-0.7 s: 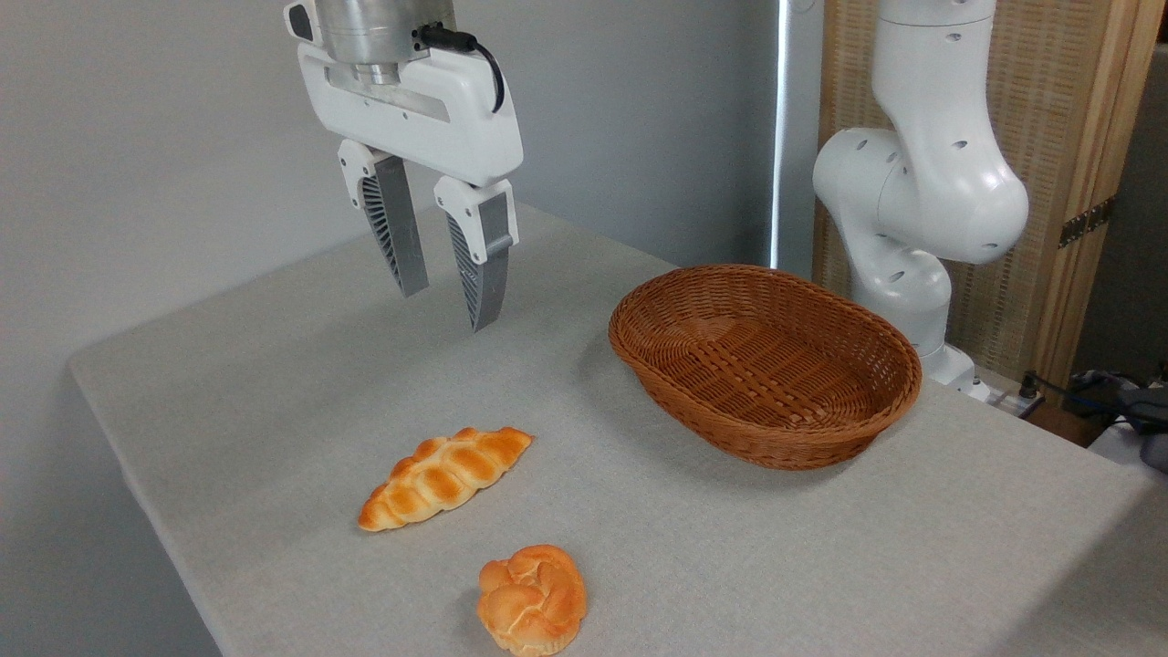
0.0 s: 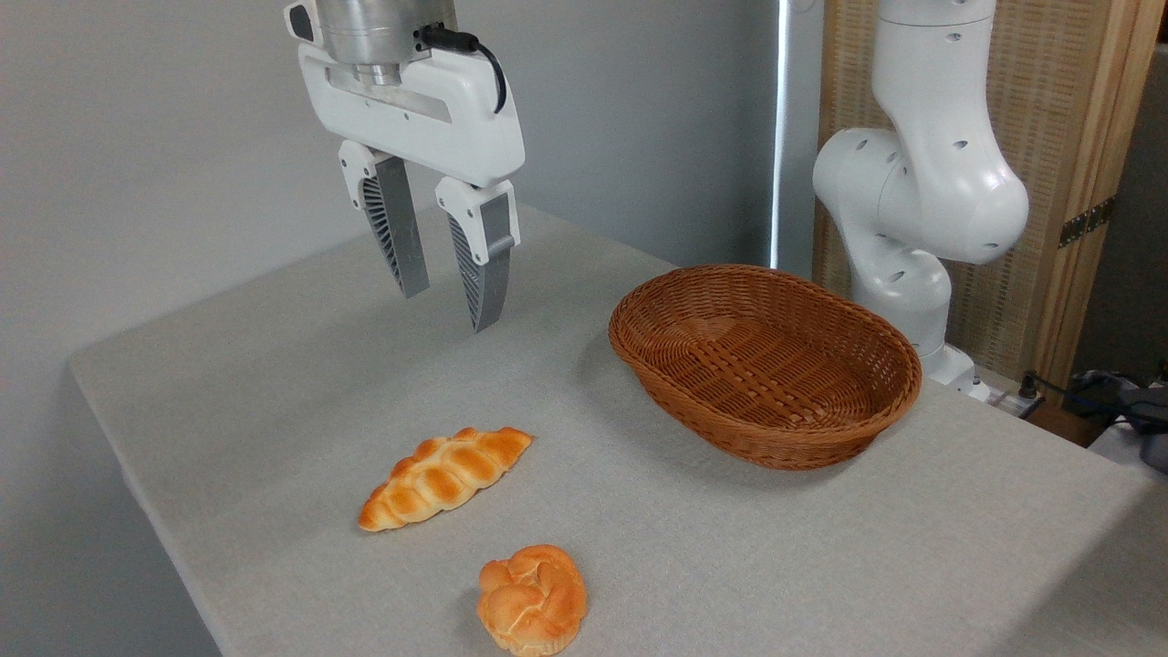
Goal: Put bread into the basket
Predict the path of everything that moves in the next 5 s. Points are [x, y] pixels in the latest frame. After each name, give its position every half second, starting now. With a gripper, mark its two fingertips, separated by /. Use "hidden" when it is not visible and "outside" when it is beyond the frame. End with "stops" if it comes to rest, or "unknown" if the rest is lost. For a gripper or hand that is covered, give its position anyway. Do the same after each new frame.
robot gripper: [416, 292]/[485, 327] [417, 292]/[487, 328] [418, 297]/[487, 332] [402, 315]/[465, 351] [404, 350]/[462, 388] [422, 389]/[477, 428] [427, 419]/[478, 458] [431, 446]/[480, 484] [430, 458]/[478, 496] [430, 465]/[472, 499] [439, 448]/[472, 475]

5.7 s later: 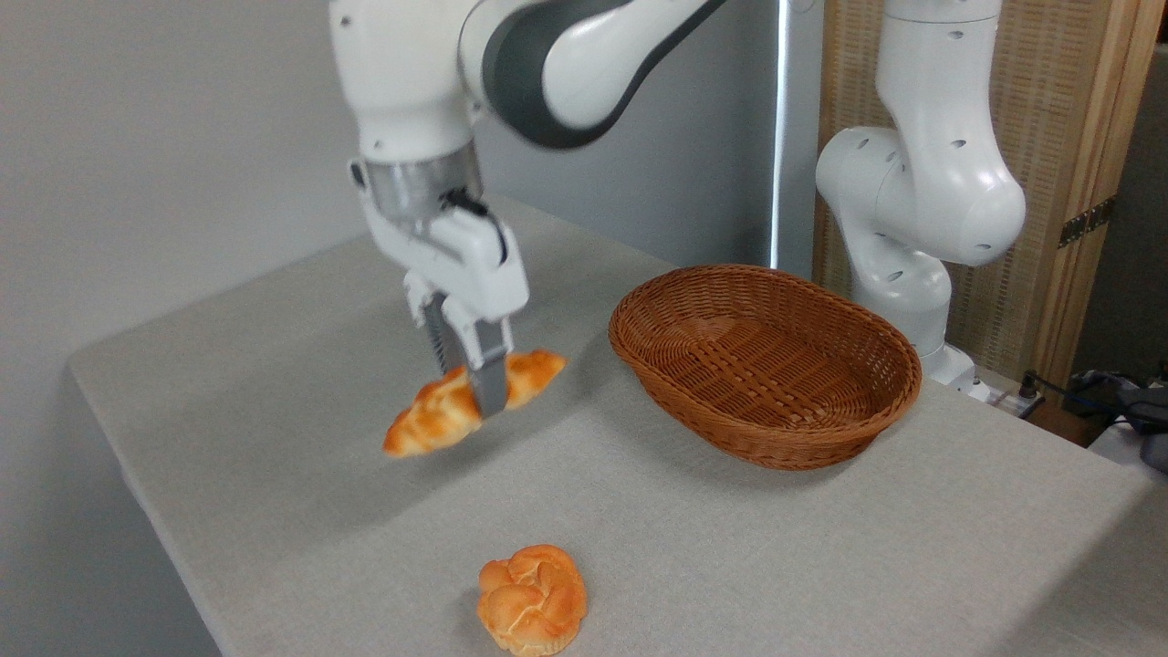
long braided bread: [471, 401] [561, 368] [651, 334] [723, 308] [723, 308] [731, 335] stops
robot gripper: [462, 387]/[495, 414] [552, 356]/[583, 381] [642, 324]/[671, 348] [711, 297]/[743, 323] [705, 294]/[746, 326] [696, 288]/[741, 322] [601, 280]/[650, 315] [486, 271]/[538, 306] [421, 266]/[476, 301] [431, 266]/[490, 301] [438, 266]/[498, 301]

